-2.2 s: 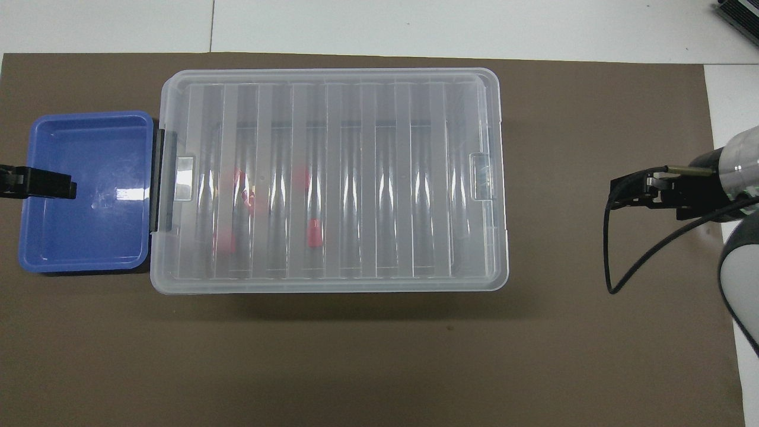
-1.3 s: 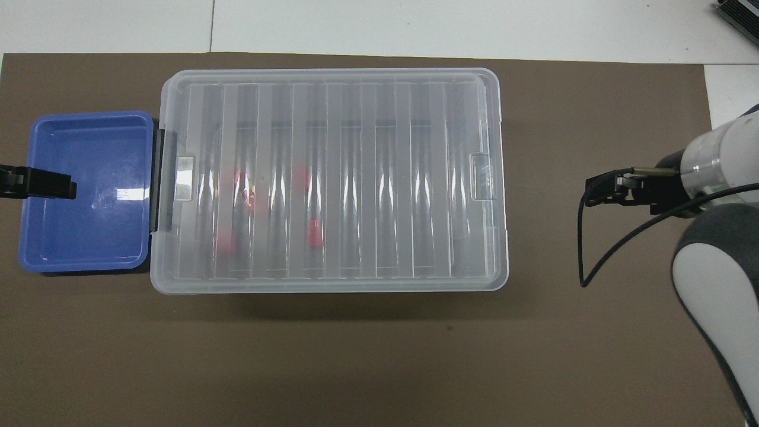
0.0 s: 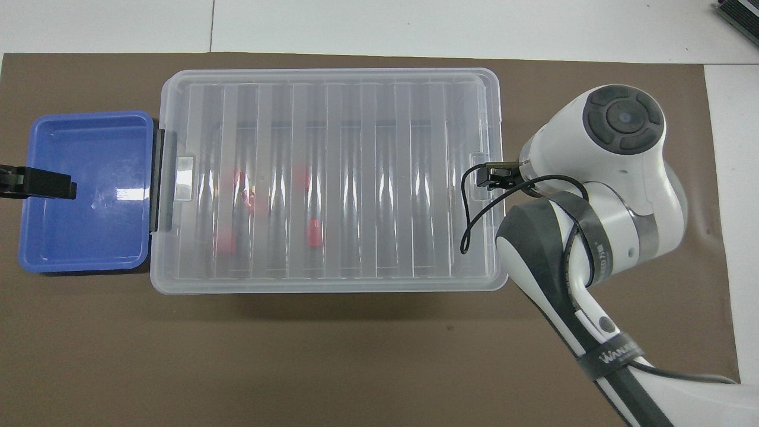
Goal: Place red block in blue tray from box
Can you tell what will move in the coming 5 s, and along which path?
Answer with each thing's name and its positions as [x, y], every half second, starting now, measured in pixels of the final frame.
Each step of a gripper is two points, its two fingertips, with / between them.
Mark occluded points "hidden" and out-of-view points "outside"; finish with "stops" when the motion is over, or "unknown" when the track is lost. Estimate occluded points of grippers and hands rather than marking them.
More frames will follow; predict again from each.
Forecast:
clear ribbed plastic lid: [332, 179] [336, 179] [377, 178] [415, 178] [439, 179] [450, 179] stops
robot's left gripper: [67, 189]/outside [67, 189]/outside [67, 189]/outside [67, 189]/outside [65, 200]/outside [130, 171]/[74, 206] [249, 215]/[204, 240] [246, 188]/[207, 213] [255, 179]/[220, 205] [266, 180]/[234, 206] [269, 185]/[236, 208]
robot's right gripper: [541, 187]/[491, 184] [549, 192]/[499, 196] [587, 189]/[537, 198] [622, 183]/[574, 196] [645, 180]/[599, 198] [651, 180]/[606, 198] [661, 187]/[608, 199] [664, 193]/[604, 192] [672, 193]/[607, 187] stops

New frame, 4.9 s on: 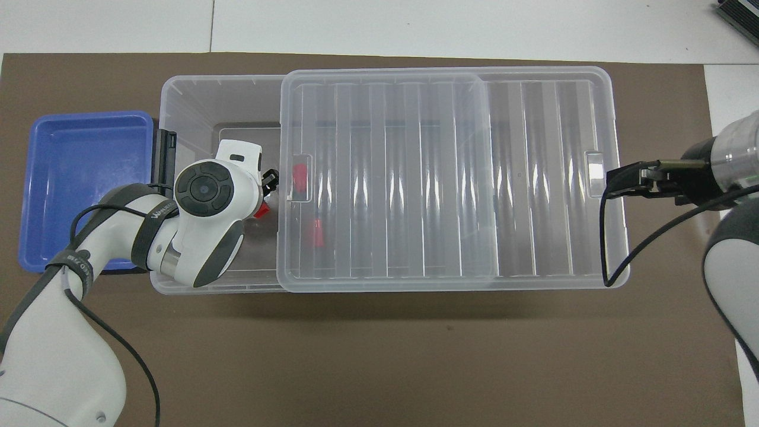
clear ribbed plastic lid: [449, 179] [449, 179] [449, 179] [449, 179] [449, 179] [449, 179] [427, 179] [387, 179] [355, 179] [342, 179] [337, 179]
red block: [255, 204] [257, 205] [224, 200] [121, 212] [12, 209] [59, 195] [80, 197] [87, 205] [95, 205] stops
robot's left gripper: [269, 184]/[236, 208] [260, 192]/[247, 202] [229, 187]/[214, 196] [134, 200]/[112, 207] [14, 198]/outside [68, 189]/[50, 187] [92, 193]/[75, 190] [95, 204]/[79, 202] [103, 201]/[87, 200] [103, 199]/[86, 198] [106, 199]/[71, 197]
robot's right gripper: [673, 196]/[609, 191] [673, 200]/[609, 194] [667, 200]/[602, 195] [661, 190]/[612, 185] [651, 171]/[650, 171] [636, 153]/[636, 153] [600, 150]/[600, 150] [555, 160]/[555, 160] [523, 166]/[523, 166] [511, 170]/[511, 170] [511, 170]/[511, 170]

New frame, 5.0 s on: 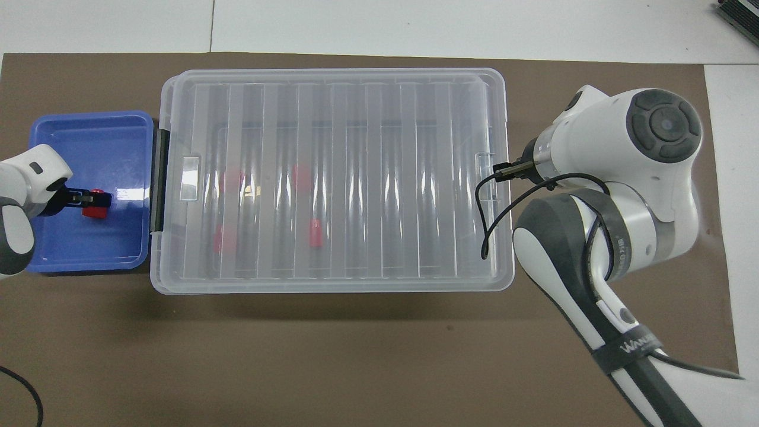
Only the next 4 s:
robot's left gripper: [106, 199]/[71, 196] [44, 191]/outside [90, 190]/[22, 192] [103, 197]/[36, 198] [100, 205]/[31, 205] [101, 209]/[32, 210] stops
robot's right gripper: [511, 170]/[511, 170] [554, 175]/[552, 175] [625, 191]/[578, 190] [671, 193]/[608, 189] [681, 199]/[617, 194] [689, 199]/[625, 193] stops

